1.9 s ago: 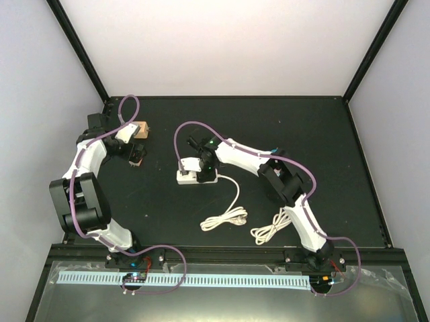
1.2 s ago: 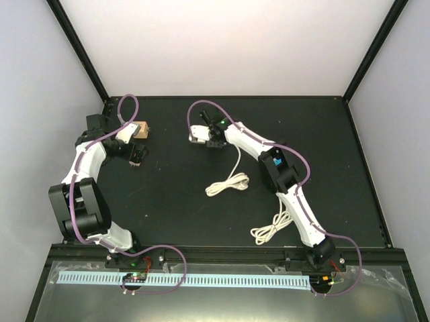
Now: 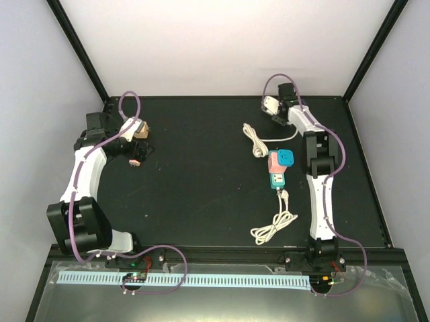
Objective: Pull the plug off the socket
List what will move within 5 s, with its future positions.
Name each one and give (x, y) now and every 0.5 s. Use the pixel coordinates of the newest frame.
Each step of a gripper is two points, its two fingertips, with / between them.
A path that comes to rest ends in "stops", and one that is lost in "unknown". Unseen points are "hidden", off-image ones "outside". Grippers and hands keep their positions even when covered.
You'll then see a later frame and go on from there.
white power strip: (283, 118) (312, 126) (314, 127) (314, 127) (314, 127) (314, 127) (314, 127) (314, 127) (314, 127) hidden hidden
teal power strip: (277, 170) (277, 170) (277, 170) (277, 170) (277, 170) (277, 170) (278, 170) (276, 170) (264, 170) (248, 174) (245, 177)
blue square plug: (286, 158) (287, 158) (287, 158) (287, 158) (287, 158) (287, 158) (287, 158) (284, 158) (272, 159) (256, 165) (252, 168)
pink cube socket adapter: (277, 162) (278, 162) (278, 162) (278, 162) (278, 162) (278, 162) (279, 162) (276, 162) (264, 161) (248, 164) (245, 167)
left gripper: (146, 160)/(154, 148) (169, 172)/(178, 162) (202, 196)/(208, 184) (232, 220)/(235, 205) (253, 237)/(259, 225) (259, 239)/(263, 232) (249, 228)/(251, 223) (223, 207)/(224, 203) (201, 208)/(202, 204) (180, 212)/(181, 208) (178, 205)/(178, 198)
right gripper: (279, 125)/(287, 115) (308, 131)/(317, 123) (307, 133)/(319, 124) (304, 135)/(316, 124) (298, 137)/(304, 126) (296, 137)/(301, 126) (295, 137)/(299, 127) (293, 137)/(298, 127) (286, 134)/(292, 125) (270, 139)/(275, 130) (263, 148)/(266, 139)

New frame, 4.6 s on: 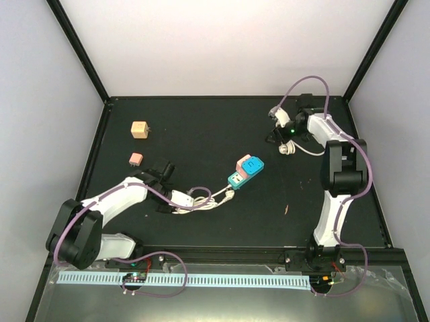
teal power strip: (245, 175) (245, 177) (245, 179) (245, 181) (246, 189) stops
blue square plug: (253, 166) (251, 169) (250, 172) (249, 176) (250, 187) (251, 191) (251, 190) (251, 187) hidden hidden hidden
pink cube socket adapter: (245, 165) (245, 168) (246, 171) (246, 174) (248, 183) (248, 187) stops
left gripper: (176, 213)/(177, 209) (178, 203)/(179, 196) (181, 194)/(181, 183) (186, 185)/(186, 171) (211, 182)/(210, 169) (235, 191)/(237, 176) (246, 199)/(251, 182) (246, 195)/(252, 181) (246, 191)/(249, 179) (246, 187)/(247, 177) (244, 183)/(244, 175)
right gripper: (266, 140)/(271, 131) (263, 150)/(265, 141) (259, 159)/(258, 151) (256, 169)/(253, 161) (258, 177)/(254, 169) (258, 178)/(255, 170) (257, 170)/(254, 163) (253, 169)/(252, 161) (256, 166)/(255, 159) (259, 163)/(258, 157) (262, 162)/(261, 156)

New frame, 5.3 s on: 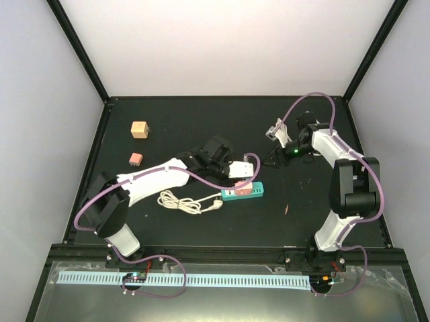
teal power strip: (243, 191) (231, 189) (226, 191) (226, 191) (226, 191) (226, 191) (226, 191) (224, 193) (222, 195) (221, 195) (220, 192)
blue square plug: hidden (231, 173) (227, 176) (227, 176) (227, 176) (227, 176) (227, 176) (225, 178) (223, 179) (221, 179) (218, 179)
pink cube socket adapter: (243, 186) (231, 185) (226, 188) (226, 188) (226, 188) (226, 188) (226, 188) (225, 190) (223, 191) (221, 191) (220, 188)
left gripper: (240, 178)/(240, 171) (228, 176)/(228, 170) (224, 179)/(224, 173) (224, 179)/(224, 173) (224, 179)/(224, 173) (224, 180)/(224, 173) (224, 180)/(224, 174) (224, 182)/(223, 176) (222, 183)/(221, 177) (220, 183)/(219, 177) (216, 181)/(215, 177)
right gripper: (263, 166)/(262, 159) (256, 174)/(259, 162) (240, 186)/(244, 168) (230, 192)/(236, 177) (227, 194)/(232, 180) (227, 194)/(231, 181) (226, 195)/(230, 181) (226, 195)/(230, 182) (224, 196)/(228, 183) (222, 195)/(227, 183) (221, 191)/(225, 180)

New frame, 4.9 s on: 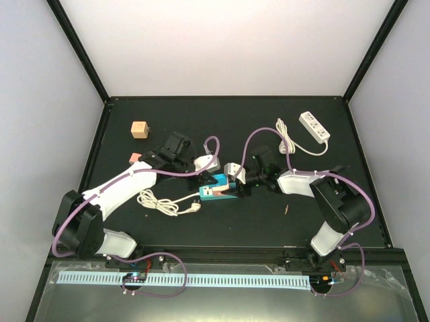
blue square plug: (218, 180) (213, 173) (208, 168) (208, 170) (209, 165) (211, 155) (213, 143) (219, 125) (222, 122) (219, 120) (218, 116)
left gripper: (217, 182)/(216, 178) (211, 176)/(210, 172) (206, 171)/(206, 168) (206, 174)/(207, 170) (207, 171)/(207, 164) (209, 165)/(206, 151) (202, 154)/(197, 140) (205, 149)/(198, 138) (211, 137)/(203, 133) (214, 130)/(205, 126) (216, 125)/(206, 123)
right gripper: (221, 193)/(225, 181) (219, 184)/(222, 170) (217, 177)/(219, 161) (215, 174)/(216, 164) (215, 166)/(216, 160) (216, 155)/(217, 150) (219, 142)/(219, 139) (225, 125)/(225, 122) (228, 122)/(228, 119) (226, 121)/(225, 118) (225, 119)/(225, 115)

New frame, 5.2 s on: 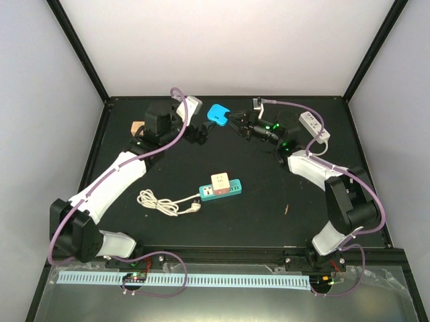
blue square plug: (218, 115) (216, 115) (220, 118) (214, 128) (210, 136) (205, 140) (203, 142) (202, 143) (201, 143) (200, 146) (199, 147)
left gripper: (216, 123)/(206, 123) (212, 131)/(202, 130) (194, 138)/(188, 123) (189, 148)/(189, 130) (198, 152)/(196, 137) (199, 149)/(198, 140) (199, 147)/(199, 142) (199, 147)/(199, 142) (198, 147)/(199, 141) (196, 149)/(197, 143) (196, 150)/(196, 144)
right gripper: (225, 117)/(225, 114) (224, 117)/(224, 114) (226, 119)/(226, 116) (221, 129)/(221, 126) (217, 136)/(217, 133) (212, 140)/(212, 137) (209, 143)/(209, 140) (209, 143)/(209, 140) (208, 143)/(208, 140) (207, 147)/(207, 142) (216, 142)/(216, 131)

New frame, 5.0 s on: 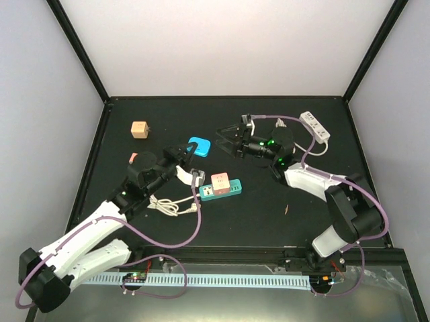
blue square plug: (199, 147) (196, 137) hidden (155, 132) (148, 137) hidden hidden (149, 146) (149, 146) hidden (149, 146)
left gripper: (196, 150)/(196, 144) (192, 140)/(192, 136) (170, 133)/(170, 128) (153, 135)/(154, 131) (147, 142)/(148, 138) (148, 147)/(150, 142) (152, 151)/(156, 143) (159, 152)/(168, 142) (178, 157)/(182, 149) (205, 179)/(201, 168) (216, 194)/(214, 177)
right gripper: (216, 142)/(216, 130) (231, 131)/(230, 119) (236, 131)/(234, 120) (236, 130)/(234, 120) (236, 129)/(233, 119) (236, 128)/(233, 119) (235, 127)/(232, 119) (234, 126)/(232, 120) (234, 138)/(236, 130) (237, 151)/(245, 140) (239, 152)/(246, 145)

